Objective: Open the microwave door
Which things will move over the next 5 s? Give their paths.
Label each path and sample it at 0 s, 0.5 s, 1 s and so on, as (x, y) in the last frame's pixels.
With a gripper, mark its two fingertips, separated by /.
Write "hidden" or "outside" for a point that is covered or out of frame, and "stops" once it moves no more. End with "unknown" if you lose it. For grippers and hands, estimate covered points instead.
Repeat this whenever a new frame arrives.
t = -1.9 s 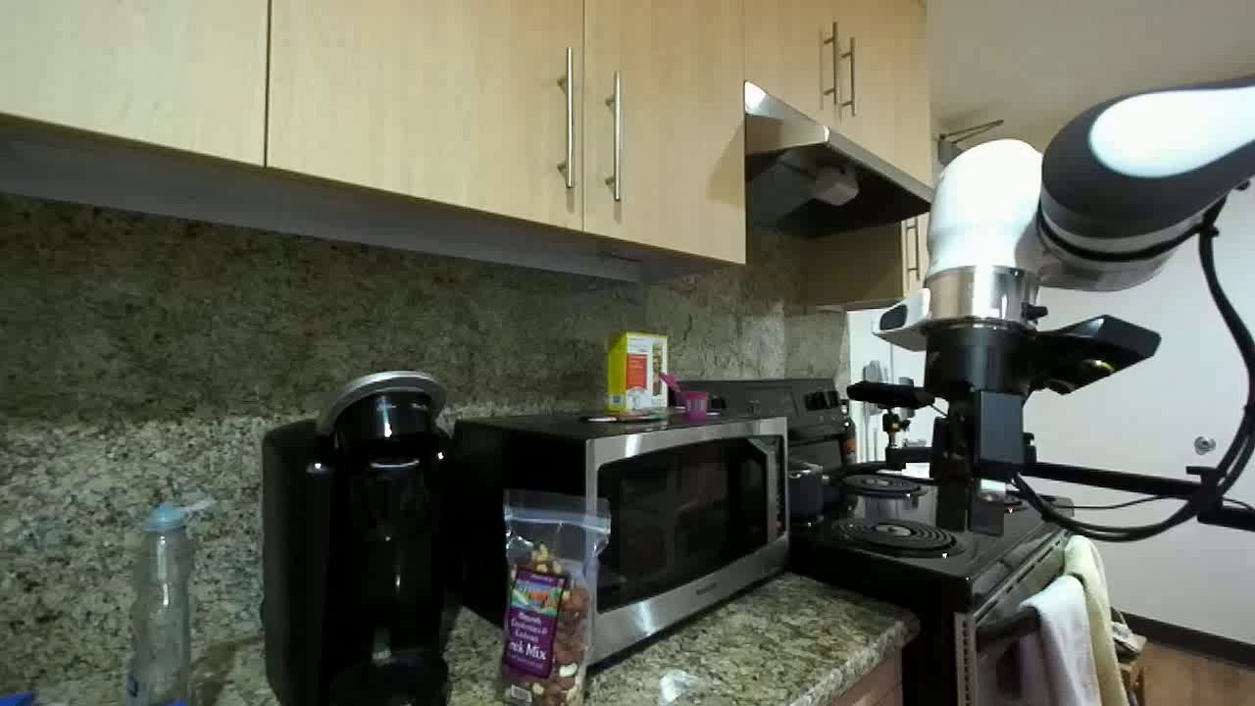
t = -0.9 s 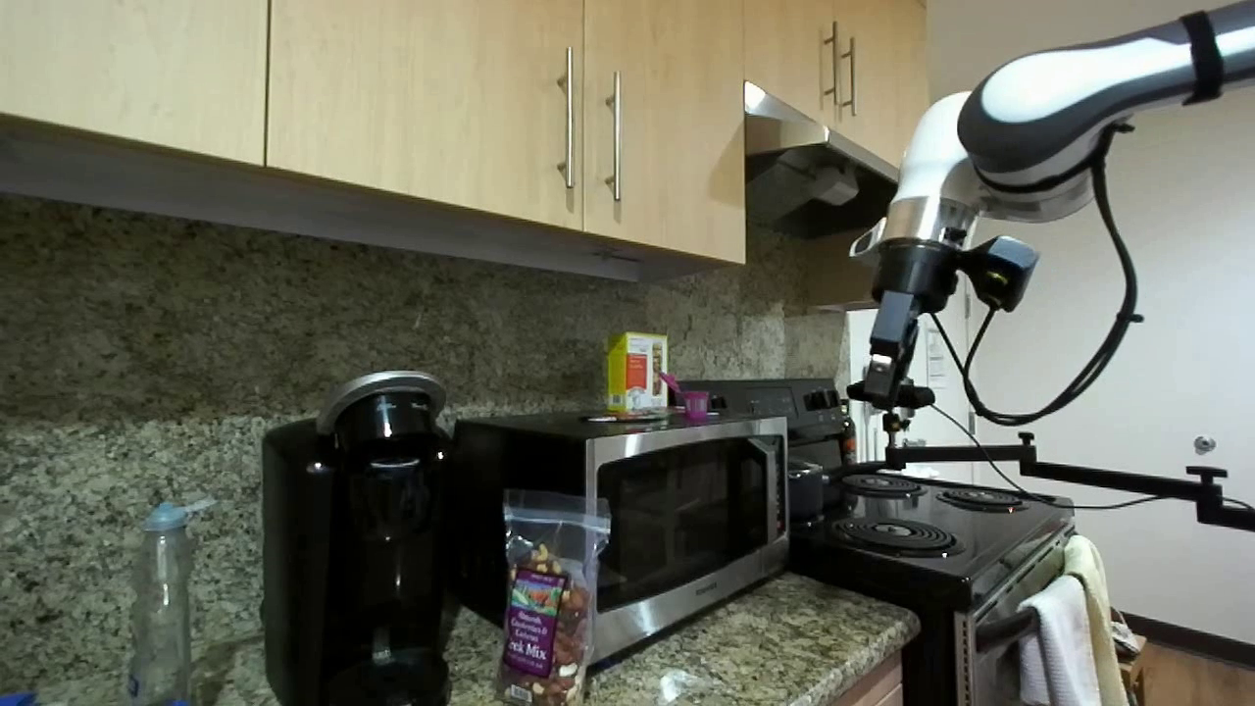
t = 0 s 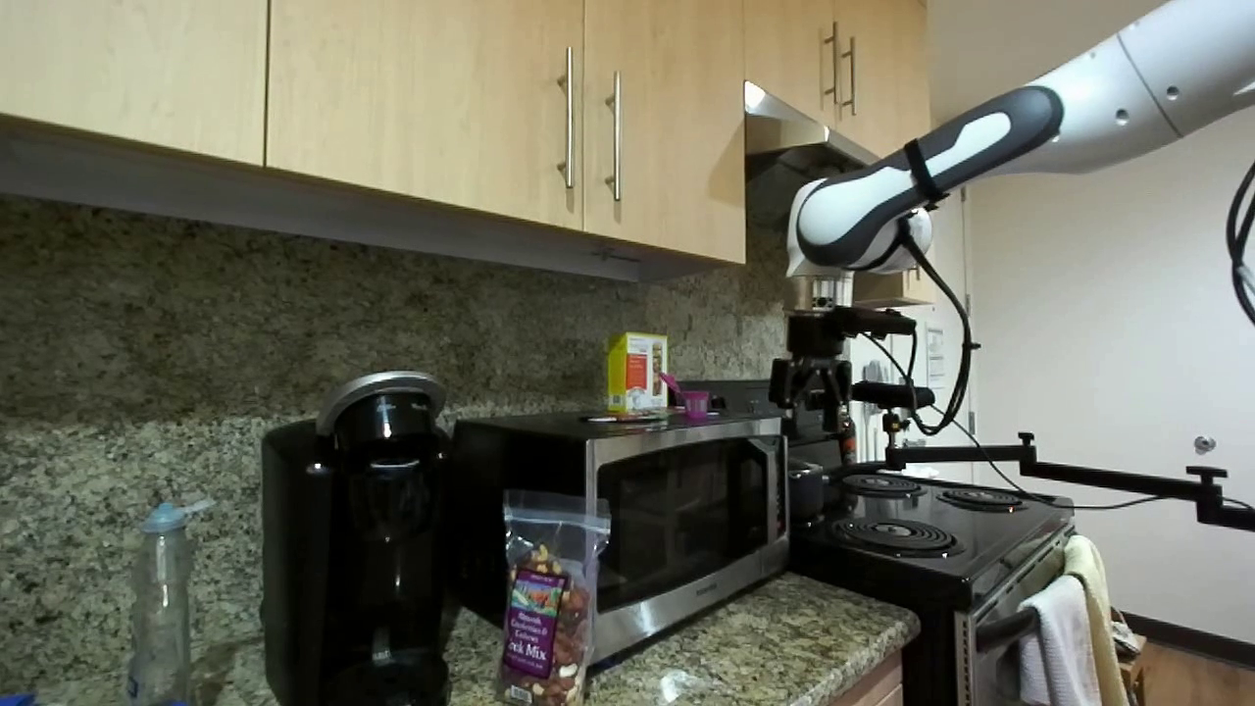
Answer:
gripper: (829, 432)/(790, 437) (820, 427)/(781, 431) (801, 451)/(762, 457) (794, 521)/(749, 531) (819, 589)/(764, 595) (819, 606)/(760, 605) (808, 591)/(752, 591) (811, 600)/(754, 602) (831, 581)/(774, 585) (823, 483)/(770, 479) (811, 485)/(759, 482)

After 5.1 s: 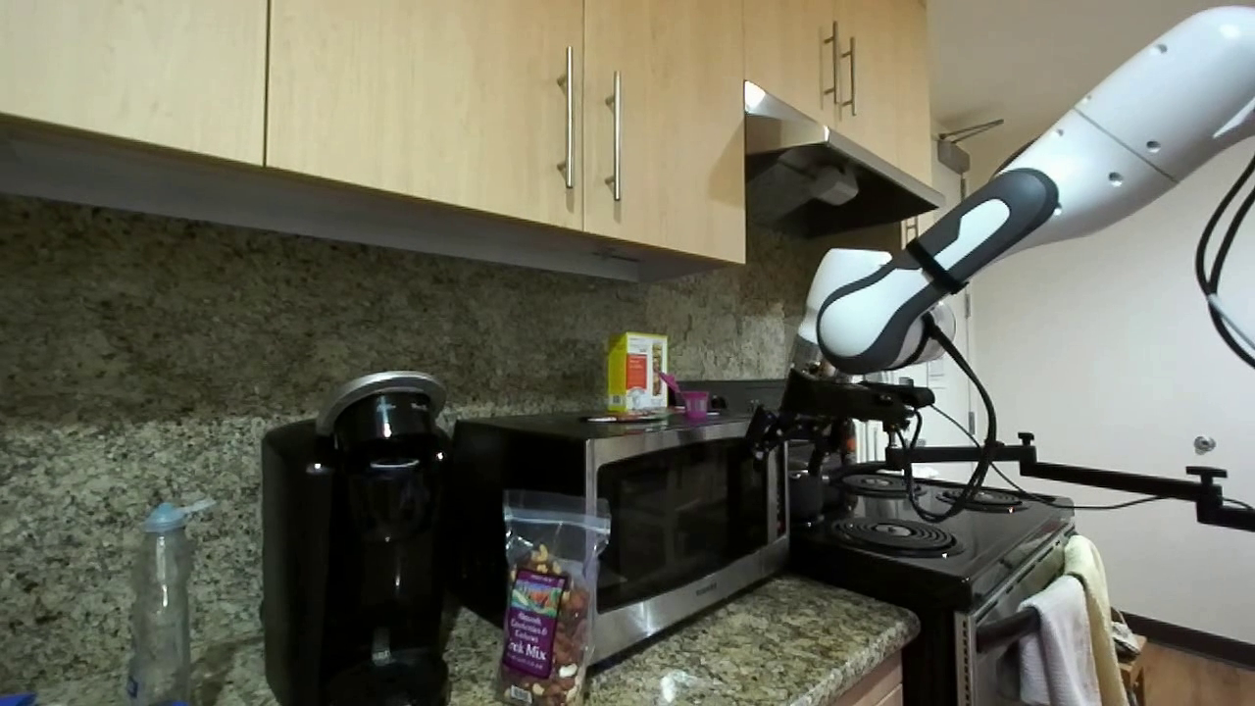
stainless steel microwave door: (692, 529) (692, 529) (692, 529) (692, 529) (692, 529) (692, 529) (693, 530) (699, 538) (710, 542) (720, 545) (725, 546)
gripper: (810, 475)/(759, 473) (808, 436)/(764, 437) (780, 443)/(749, 448) (792, 450)/(763, 452) (772, 447)/(752, 449) (765, 462)/(757, 463) (768, 462)/(759, 462) (805, 469)/(794, 468) (829, 477)/(814, 473) (873, 493)/(836, 481) (897, 491)/(846, 482)

